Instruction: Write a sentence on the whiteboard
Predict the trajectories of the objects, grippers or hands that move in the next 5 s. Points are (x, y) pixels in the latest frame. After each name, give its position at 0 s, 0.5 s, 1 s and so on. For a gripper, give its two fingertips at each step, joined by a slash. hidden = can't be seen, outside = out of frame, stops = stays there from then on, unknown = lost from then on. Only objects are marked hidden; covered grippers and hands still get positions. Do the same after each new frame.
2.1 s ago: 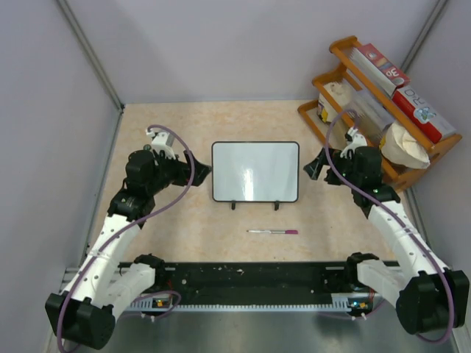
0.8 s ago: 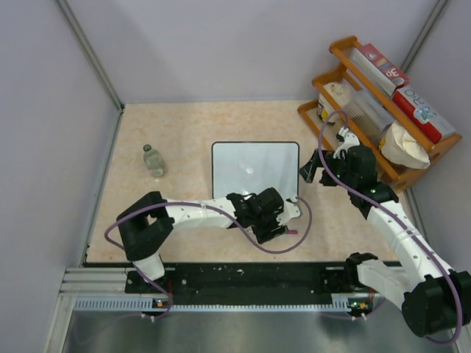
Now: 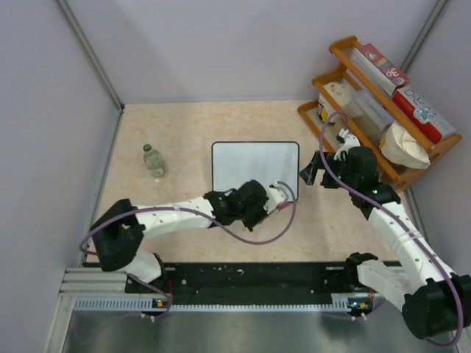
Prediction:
white marker with magenta cap: (269, 215) (257, 181) (250, 171) (248, 169) (253, 163) (252, 163) (254, 168) (260, 179) (260, 179) (259, 178) (265, 172)
robot's left gripper: (260, 220)/(260, 220) (241, 174)/(241, 174) (245, 176)/(245, 176) (244, 175)/(247, 181) (248, 182)/(248, 183) (247, 183)/(247, 183) (242, 190)/(242, 190) (248, 198)/(248, 198) (248, 197)/(248, 197) (248, 196)/(248, 201) (244, 191)/(250, 202)
robot's right gripper: (300, 173)/(322, 174) (272, 163)/(287, 159) (243, 165)/(247, 162) (244, 162)/(244, 161) (250, 155)/(250, 155) (250, 162)/(263, 154) (268, 168)/(271, 152) (260, 182)/(257, 170) (255, 182)/(254, 180) (252, 181)/(252, 180) (262, 169)/(262, 168)

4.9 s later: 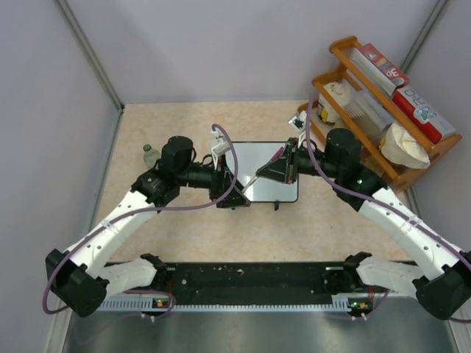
white marker with magenta cap: (260, 174) (294, 165) (294, 165) (294, 166) (294, 168) (295, 171) (296, 171) (298, 173) (301, 177) (310, 193) (312, 207)
black-framed whiteboard: (255, 171) (255, 171) (255, 171) (255, 171) (256, 176) (258, 186) (261, 189) stops
robot's left gripper: (245, 190)/(250, 203) (227, 195)/(243, 199) (225, 211)/(238, 213) (229, 206)/(235, 207) (233, 210)/(234, 210) (236, 223)/(237, 223) (241, 230)/(248, 231) (225, 229)/(246, 233) (218, 208)/(242, 214) (225, 195)/(243, 201) (220, 195)/(237, 201)
robot's right gripper: (257, 171)/(258, 171) (288, 163)/(289, 163) (289, 165)/(289, 164) (288, 165)/(289, 165) (288, 168)/(289, 168) (289, 172)/(290, 172) (290, 172)/(291, 172) (293, 172)/(294, 172) (295, 177)/(296, 176) (302, 193)/(303, 193) (305, 206)/(305, 206)

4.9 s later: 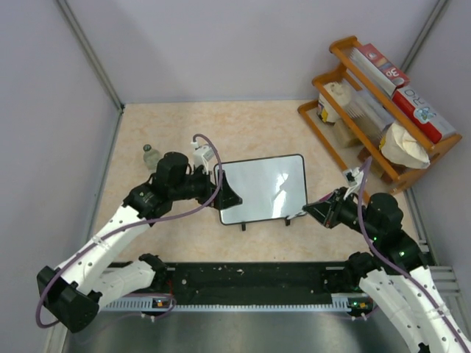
white marker with magenta cap: (312, 207) (310, 207) (307, 200) (297, 193) (284, 193) (275, 187) (264, 176) (257, 167) (251, 166) stops
robot's left gripper: (224, 195)/(241, 200) (207, 198)/(224, 198) (200, 186)/(214, 184) (203, 185)/(216, 184) (212, 184)/(220, 185) (224, 189)/(227, 190) (227, 191)/(227, 191) stops
robot's right gripper: (305, 205)/(305, 205) (303, 207)/(304, 207) (298, 199)/(299, 199) (289, 197)/(290, 196) (276, 194)/(277, 193) (268, 188)/(269, 188) (256, 177)/(256, 177) (249, 168)/(250, 168) (239, 168)/(240, 167) (237, 171)/(238, 170) (238, 171)/(238, 171)

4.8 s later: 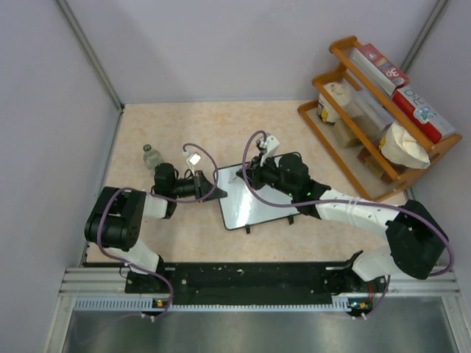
white marker with magenta cap: (249, 169) (249, 163) (248, 160) (249, 162) (252, 166) (254, 167) (255, 164) (257, 161) stops
robot's right gripper: (237, 172)/(238, 171) (238, 166)/(238, 165) (237, 162)/(238, 162) (238, 164)/(239, 164) (242, 168)/(243, 168) (243, 168)/(244, 168) (244, 164)/(245, 163) (244, 162)/(245, 161) (250, 165)/(251, 165) stops

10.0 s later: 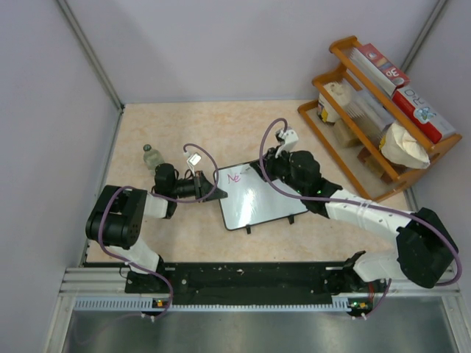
white marker with magenta cap: (262, 159) (263, 162) (265, 161) (266, 160) (267, 161) (269, 163) (270, 160) (272, 155) (278, 153) (277, 158) (278, 162)
robot's right gripper: (252, 162)/(253, 161) (253, 165)/(254, 165) (255, 169)/(256, 168) (257, 161)/(258, 161) (256, 163)/(257, 163) (258, 168)/(259, 168) (260, 163)/(261, 163) (260, 161)/(260, 160) (268, 156)/(269, 156) (268, 161)/(268, 161) (268, 164)/(269, 163)

